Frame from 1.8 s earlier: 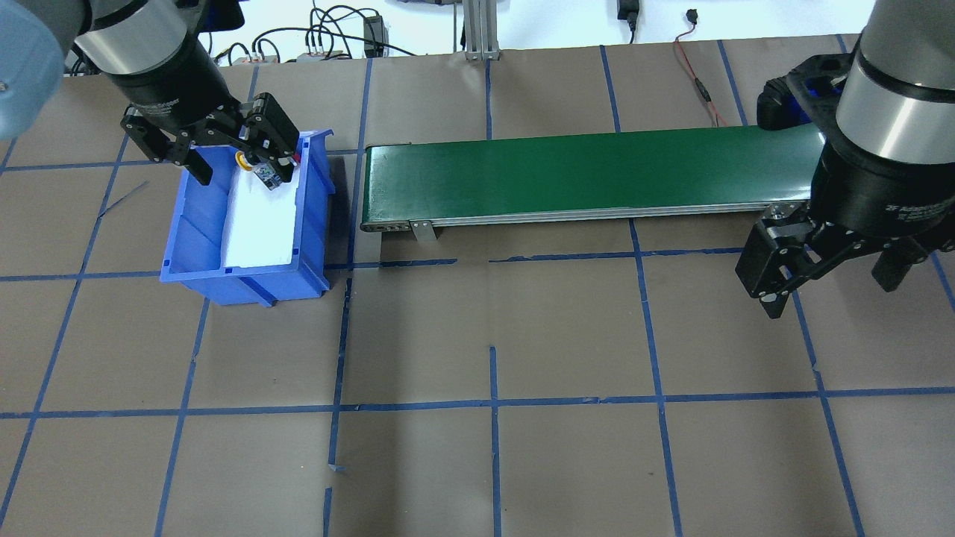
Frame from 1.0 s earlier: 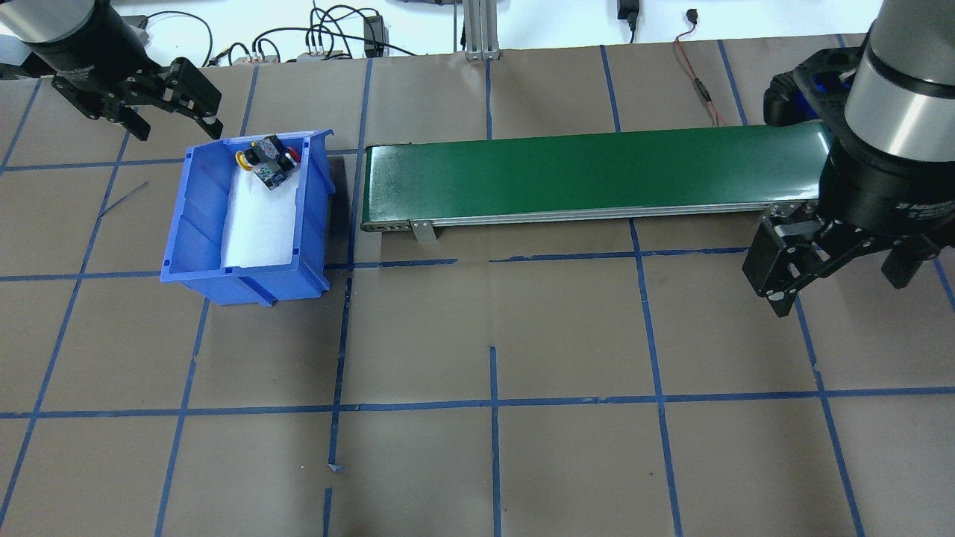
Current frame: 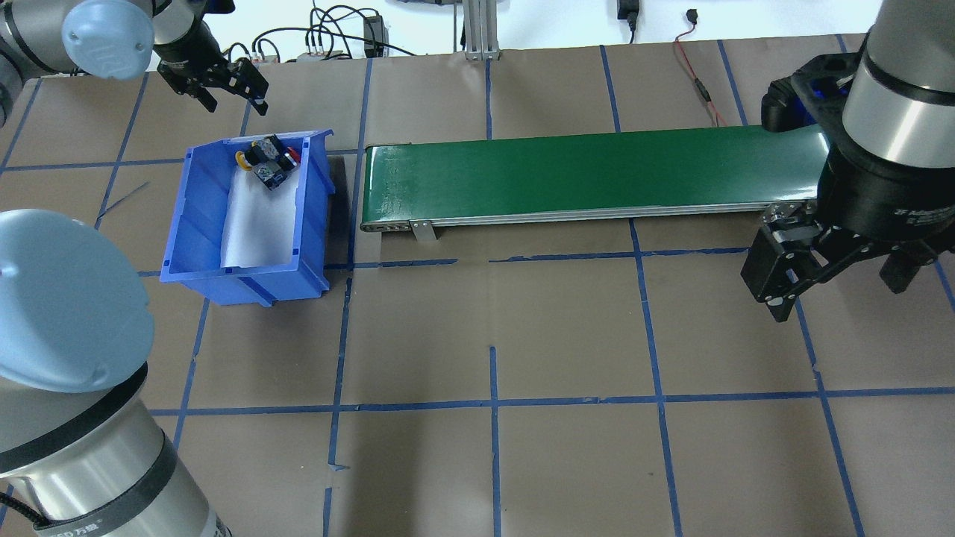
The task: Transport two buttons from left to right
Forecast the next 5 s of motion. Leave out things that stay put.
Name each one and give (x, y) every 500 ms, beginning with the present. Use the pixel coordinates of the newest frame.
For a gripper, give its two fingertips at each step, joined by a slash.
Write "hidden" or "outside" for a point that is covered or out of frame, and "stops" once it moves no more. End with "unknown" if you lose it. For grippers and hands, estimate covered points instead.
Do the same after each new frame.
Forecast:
robot's left gripper: (217, 109)/(263, 111) (232, 108)/(272, 122) (248, 123)/(281, 147) (248, 124)/(280, 151) (248, 125)/(280, 153) (249, 128)/(281, 155) (250, 130)/(282, 157) (252, 131)/(280, 155) (256, 133)/(278, 152) (260, 134)/(277, 149) (255, 131)/(272, 146)
robot's right gripper: (779, 311)/(886, 286) (782, 317)/(891, 292) (791, 333)/(903, 307) (813, 372)/(934, 344) (823, 393)/(947, 365) (821, 390)/(944, 362) (818, 390)/(941, 362) (788, 367)/(906, 346) (751, 303)/(862, 286) (745, 294)/(855, 278) (752, 300)/(863, 282)

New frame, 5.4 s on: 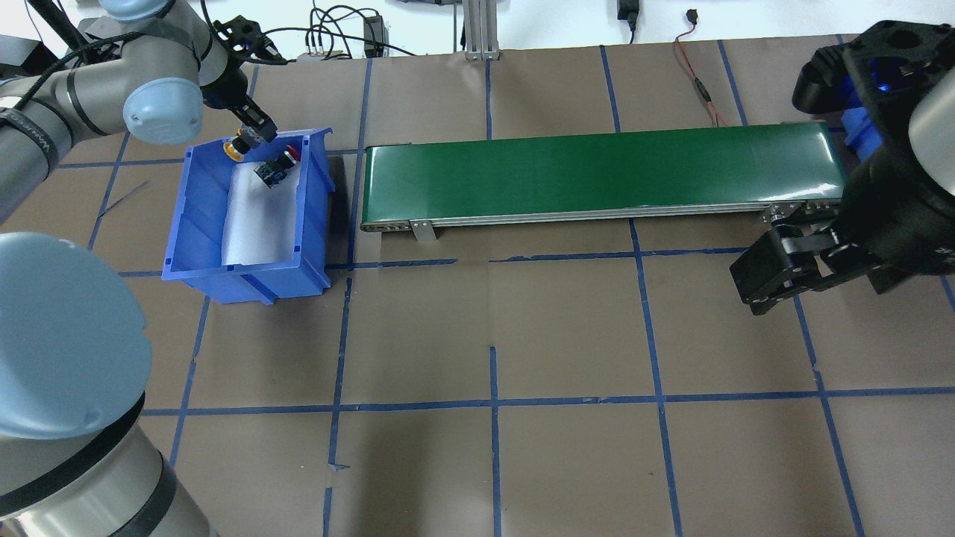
yellow push button: (245, 142) (258, 109) (309, 95) (373, 106) (407, 122) (431, 138) (458, 161) (480, 180) (487, 180) (493, 180) (500, 180)
robot's left gripper: (254, 122)/(272, 137) (255, 91)/(277, 107) (310, 59)/(336, 72) (383, 85)/(408, 98) (410, 98)/(435, 110) (429, 104)/(456, 118) (421, 96)/(456, 113) (309, 75)/(360, 87) (244, 89)/(293, 95) (243, 95)/(287, 111) (242, 109)/(281, 130)
robot's right gripper: (755, 301)/(868, 283) (743, 291)/(850, 274) (720, 259)/(817, 244) (706, 236)/(798, 222) (697, 212)/(787, 199) (683, 207)/(767, 195) (674, 200)/(755, 189) (673, 196)/(753, 185) (659, 183)/(734, 168) (640, 179)/(693, 146) (592, 196)/(618, 152)

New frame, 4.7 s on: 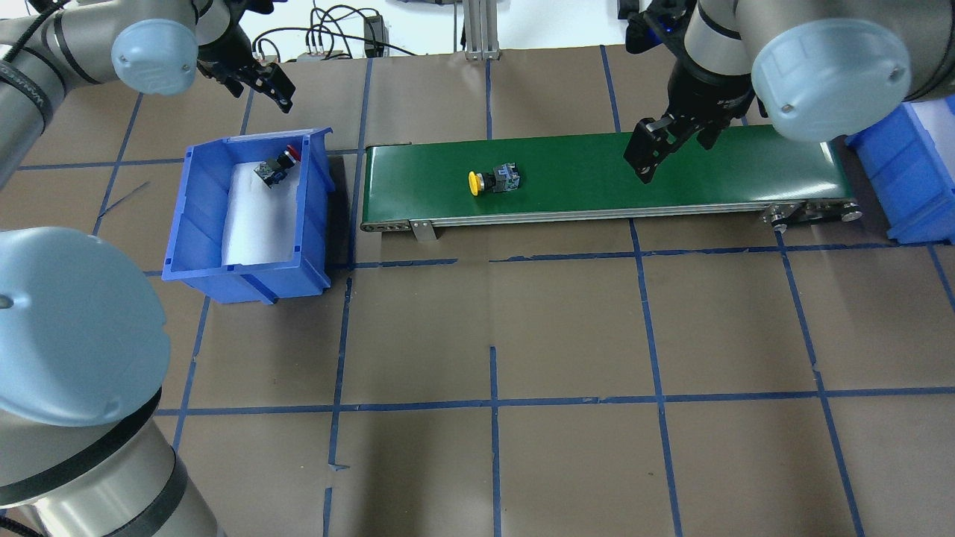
yellow push button: (494, 180) (504, 180) (513, 179) (523, 179) (530, 179) (539, 179) (545, 176) (597, 138) (747, 112) (922, 133) hidden
robot's left gripper: (245, 100)/(287, 118) (235, 112)/(272, 134) (239, 124)/(274, 147) (249, 139)/(281, 160) (251, 143)/(283, 164) (254, 145)/(286, 166) (257, 147)/(288, 168) (258, 146)/(287, 166) (256, 147)/(286, 167) (260, 155)/(289, 175) (264, 158)/(287, 174)
robot's right gripper: (628, 185)/(671, 147) (576, 204)/(592, 157) (576, 209)/(575, 161) (570, 195)/(567, 149) (559, 188)/(556, 144) (558, 193)/(555, 151) (562, 180)/(560, 162) (610, 149)/(609, 133) (765, 128)/(769, 112) (950, 155)/outside outside

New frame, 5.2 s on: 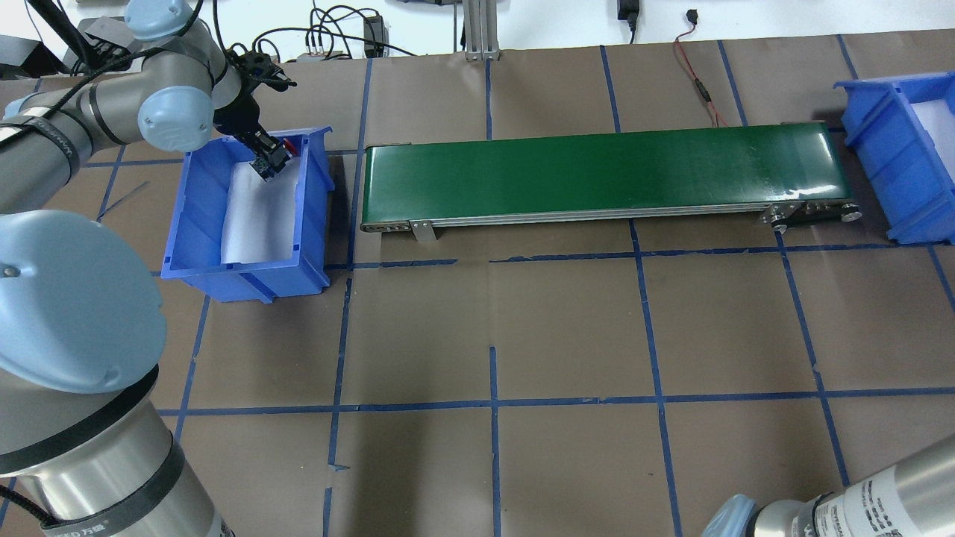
red push button: (273, 158) (245, 129) (269, 121) (301, 117) (335, 122) (368, 128) (389, 140) (409, 153) (421, 158) (430, 158) (438, 158)
robot's left gripper: (265, 155)/(279, 164) (239, 128)/(255, 139) (240, 113)/(260, 124) (289, 116)/(310, 126) (343, 125)/(364, 134) (361, 129)/(383, 137) (357, 121)/(400, 138) (301, 95)/(355, 113) (231, 90)/(293, 106) (204, 119)/(267, 133) (195, 113)/(259, 124)
robot's right gripper: outside outside outside outside outside outside outside outside outside (919, 99)/(942, 77) (792, 60)/(817, 26)

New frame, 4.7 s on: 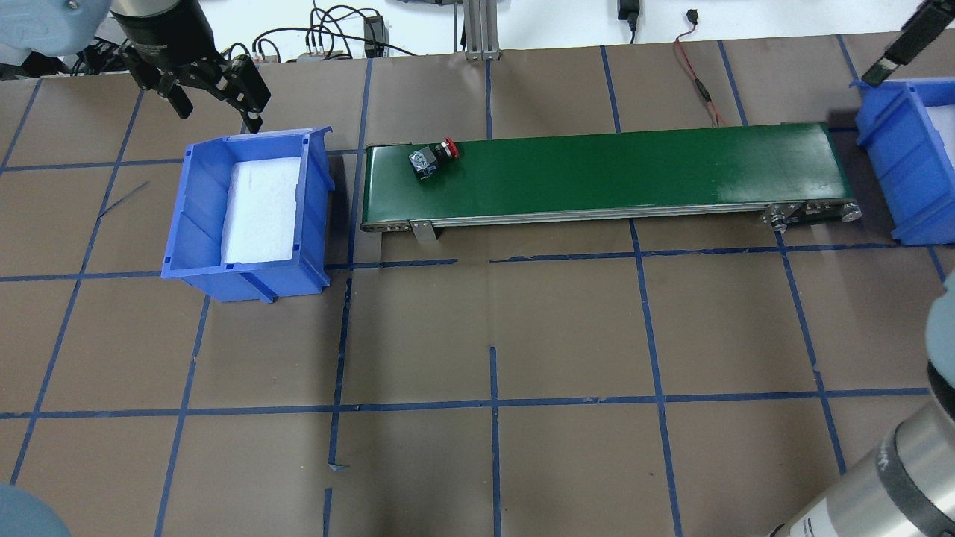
red push button: (433, 158) (441, 158) (446, 158) (457, 157) (466, 156) (474, 155) (482, 155) (489, 155) (498, 155) (506, 154) (511, 154)
robot's left gripper: (192, 116)/(256, 129) (207, 116)/(269, 124) (221, 125)/(280, 131) (222, 127)/(281, 133) (226, 134)/(285, 141) (231, 153)/(291, 161) (241, 166)/(305, 174) (234, 176)/(303, 182) stops
robot's right gripper: (870, 81)/(892, 54) (754, 54)/(789, 23) (659, 66)/(723, 38) (664, 117)/(733, 88) (705, 179)/(780, 160) (695, 169)/(770, 157) (665, 154)/(735, 162) (599, 159)/(661, 180) (555, 169)/(608, 195) (528, 167)/(575, 193) (516, 148)/(563, 173)

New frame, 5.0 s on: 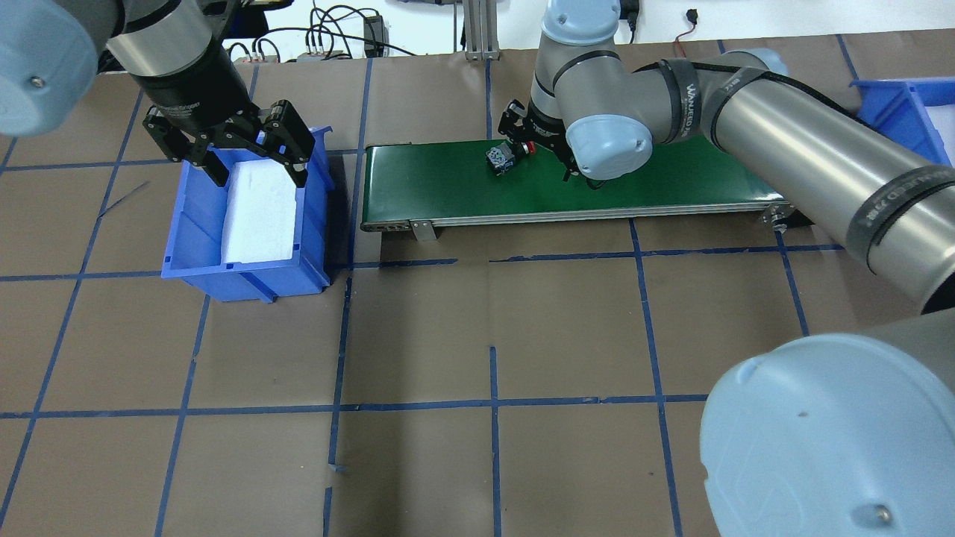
red push button: (510, 154) (518, 154) (527, 152) (537, 151) (548, 149) (600, 145) (699, 138) (799, 131) (898, 135) (948, 140) hidden
robot's right gripper: (517, 148)/(563, 173) (513, 147)/(559, 170) (511, 144)/(555, 164) (514, 153)/(552, 169) (524, 159)/(550, 166) (559, 151)/(587, 151) (641, 137)/(670, 128) (768, 147)/(797, 133) (897, 165)/(928, 153) outside outside

